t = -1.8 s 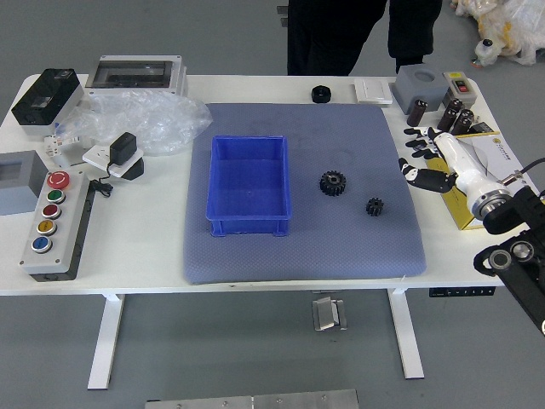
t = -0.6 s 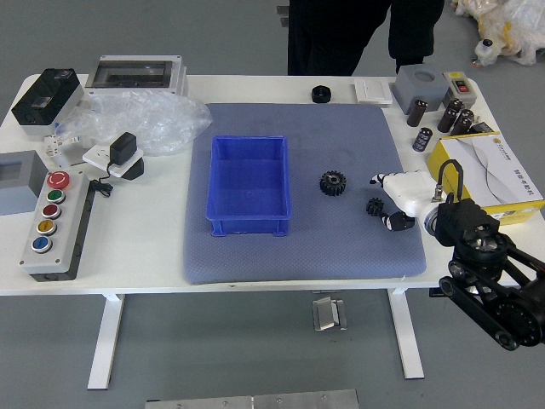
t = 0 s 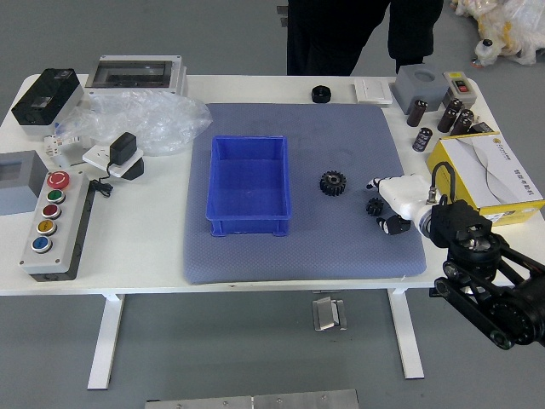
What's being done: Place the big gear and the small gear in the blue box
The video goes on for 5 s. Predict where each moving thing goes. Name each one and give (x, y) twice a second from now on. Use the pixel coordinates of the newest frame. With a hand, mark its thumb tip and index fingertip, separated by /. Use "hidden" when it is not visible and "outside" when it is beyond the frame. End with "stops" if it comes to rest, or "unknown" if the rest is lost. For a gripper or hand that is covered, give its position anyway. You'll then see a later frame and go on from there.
small black gear: (375, 207) (375, 208) (376, 208) (376, 206) (377, 197) (375, 171) (324, 150) (272, 145) (251, 168) (251, 189) (250, 190)
white five-fingered robot hand: (378, 220)/(368, 187) (375, 218)/(371, 194) (373, 216)/(372, 198) (373, 213)/(373, 197) (374, 204)/(375, 187) (373, 179)/(374, 161) (324, 162)/(322, 139) (274, 159)/(270, 134) (250, 169)/(250, 133) (277, 173)/(284, 125) (331, 183)/(339, 143)

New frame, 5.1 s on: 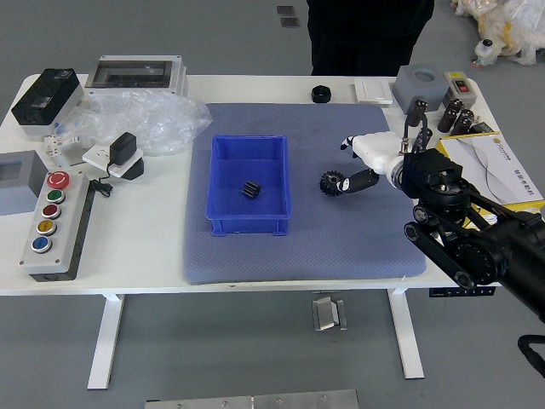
big black gear: (333, 183) (333, 183) (333, 183) (333, 183) (333, 183) (333, 183) (334, 180) (336, 166) (330, 133) (278, 129) (258, 145)
white five-fingered robot hand: (335, 186)/(341, 148) (337, 191)/(342, 156) (330, 190)/(335, 158) (324, 193)/(329, 162) (324, 197)/(329, 170) (322, 194)/(327, 171) (322, 188)/(328, 168) (324, 173)/(330, 153) (322, 142)/(325, 119) (271, 141)/(272, 114) (251, 157)/(251, 130)

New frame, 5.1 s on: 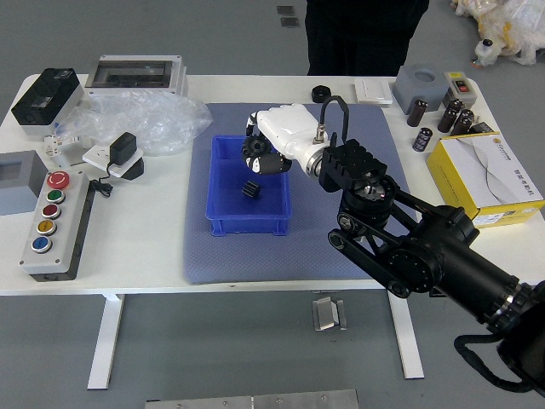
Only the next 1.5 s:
big black gear: (256, 148) (268, 182) (273, 196) (273, 196)
white five-fingered robot hand: (250, 161)/(249, 134) (259, 131)/(272, 80) (328, 97)/(349, 52) (401, 90)/(419, 59)

